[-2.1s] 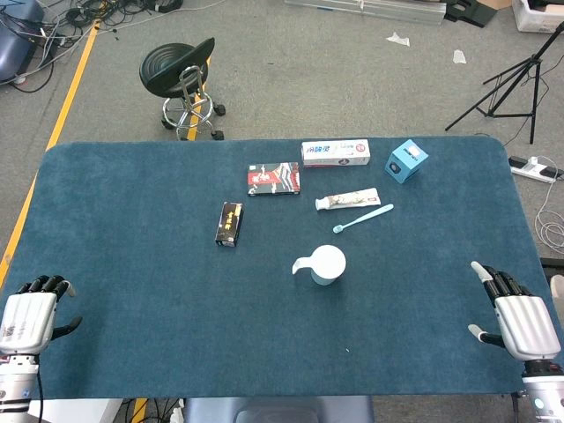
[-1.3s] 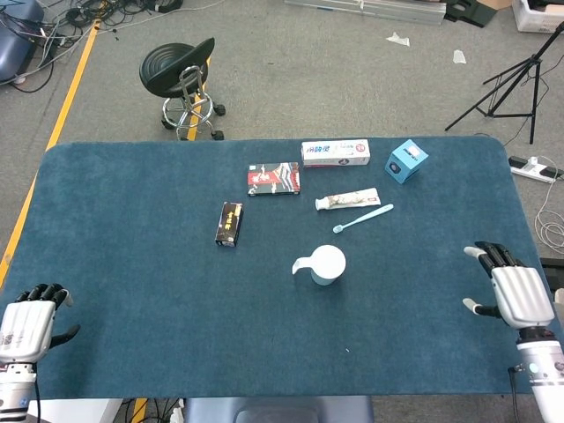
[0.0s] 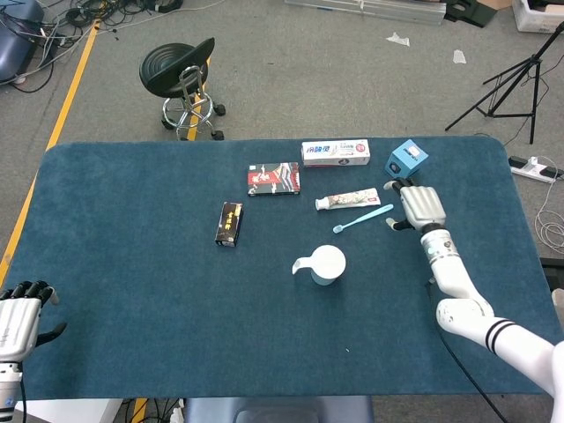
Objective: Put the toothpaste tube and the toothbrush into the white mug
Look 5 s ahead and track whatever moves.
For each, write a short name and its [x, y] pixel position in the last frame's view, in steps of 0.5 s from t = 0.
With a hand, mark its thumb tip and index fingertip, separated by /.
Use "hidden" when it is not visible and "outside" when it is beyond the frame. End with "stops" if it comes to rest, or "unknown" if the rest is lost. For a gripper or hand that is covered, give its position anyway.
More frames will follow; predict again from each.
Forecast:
white toothpaste tube: [348, 199] [348, 199] [348, 199] [348, 199] [348, 200] [348, 205] [350, 211] [358, 228] [369, 254] [371, 258] [371, 258]
light blue toothbrush: [363, 219] [363, 219] [363, 219] [363, 219] [363, 219] [363, 219] [364, 220] [370, 234] [378, 258] [382, 262] [382, 262]
left robot hand: [65, 324]/[56, 302] [54, 328]/[43, 307] [46, 330]/[34, 310] [42, 331]/[29, 313] [40, 332]/[26, 314] [40, 333]/[27, 315] [42, 333]/[30, 314] [46, 332]/[34, 314] stops
right robot hand: [387, 220]/[385, 187] [365, 213]/[358, 191] [356, 210]/[343, 184] [351, 209]/[337, 182] [349, 210]/[335, 186] [348, 213]/[335, 188] [351, 219]/[338, 193] [358, 221]/[344, 197] [365, 220]/[351, 199] stops

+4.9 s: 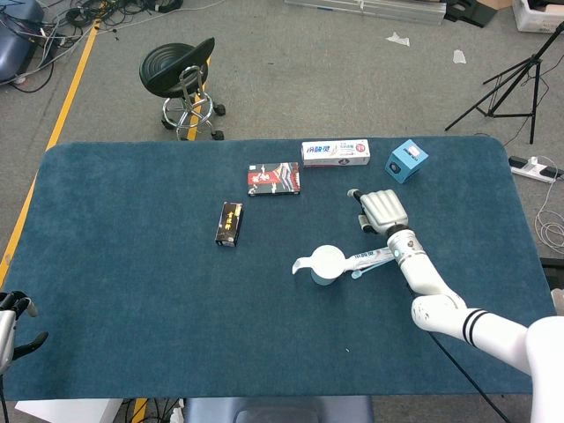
right robot hand: [360, 217]/[349, 194] [368, 237]/[356, 217] [371, 268]/[356, 234] [365, 272]/[354, 244] [364, 272]/[354, 247] [363, 272]/[354, 250] [367, 272]/[357, 252] [369, 274]/[358, 253] [364, 272]/[354, 253] [364, 268]/[355, 250] [367, 261]/[360, 242]

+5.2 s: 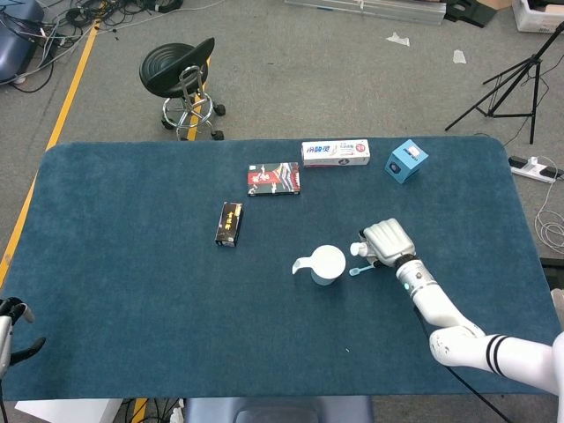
white toothpaste tube: [381, 250] [382, 243] [380, 235] [368, 224] [342, 227] [324, 241] [318, 253] [321, 260] [323, 264] [325, 268] [327, 270]
right robot hand: [368, 258]/[361, 239] [373, 249]/[368, 228] [370, 240]/[366, 218] [356, 228]/[352, 204] [330, 228]/[324, 204] [312, 241]/[306, 216] [309, 254]/[301, 230] [314, 263]/[306, 238] [316, 268]/[308, 245] [319, 275]/[309, 254] [321, 279]/[311, 260]

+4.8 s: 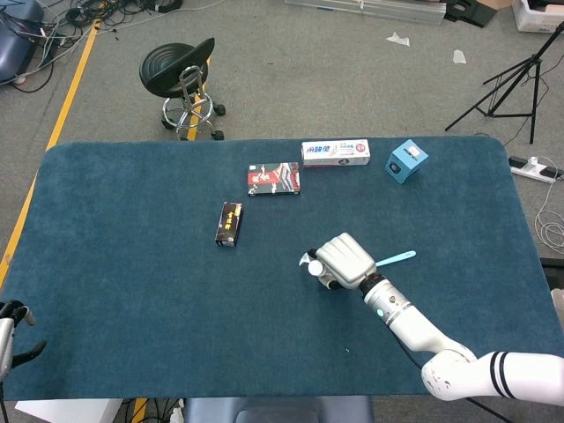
black rolling stool: [182, 87] [182, 87] [182, 87] [182, 87] [180, 87] [174, 88] [143, 85] [111, 78] [102, 74] stops
right robot hand: [321, 278]/[310, 259] [322, 280]/[311, 261] [329, 283]/[319, 261] [336, 284]/[322, 258] [339, 284]/[316, 247] [352, 273]/[334, 233] [395, 275]/[382, 242] [412, 285]/[403, 259] [402, 282]/[396, 261] [388, 273]/[383, 257] [380, 270]/[377, 257]
human hand: outside outside outside outside [124, 77]/[128, 85] [118, 74]/[115, 80] [68, 44]/[54, 49] [36, 16]/[18, 16] outside outside [172, 13]/[167, 20]

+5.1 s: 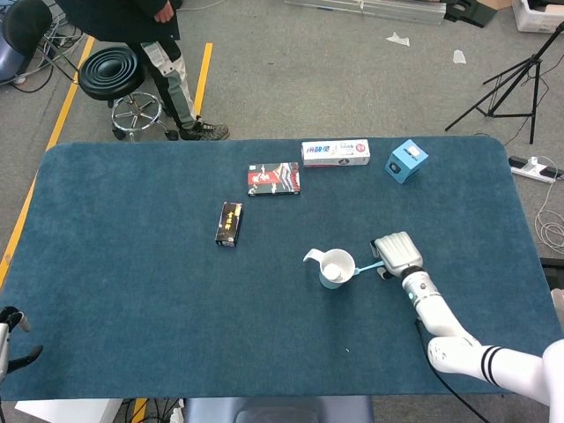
light blue toothbrush: [382, 263] [382, 263] [382, 263] [383, 265] [397, 261] [400, 241] [382, 229] [350, 236] [341, 243] [338, 250] [336, 257]
right robot hand: [379, 270]/[375, 256] [378, 270]/[375, 258] [379, 269]/[375, 260] [379, 269]/[377, 262] [393, 266]/[392, 257] [393, 245]/[396, 237] [375, 233]/[379, 224] [346, 239]/[350, 230] [337, 246]/[341, 237] [335, 254]/[338, 244] [334, 259]/[333, 245]

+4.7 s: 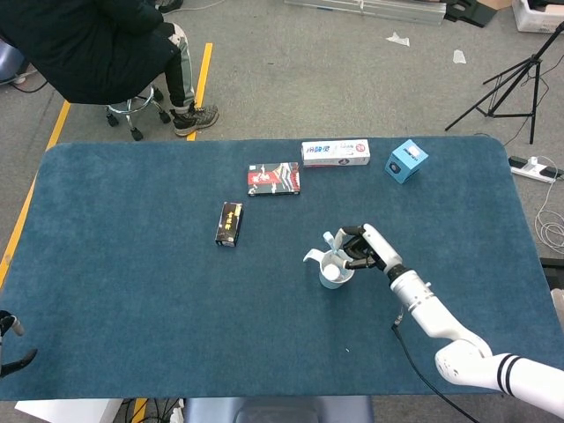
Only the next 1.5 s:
light blue toothbrush: [337, 252] [335, 261] [330, 261] [325, 262]
left robot hand: [36, 350]/[22, 335] [38, 349]/[24, 335] [46, 344]/[33, 328] [53, 339]/[41, 323]
right robot hand: [333, 258]/[336, 248] [335, 260]/[331, 243] [364, 266]/[359, 241] [387, 271]/[381, 240]

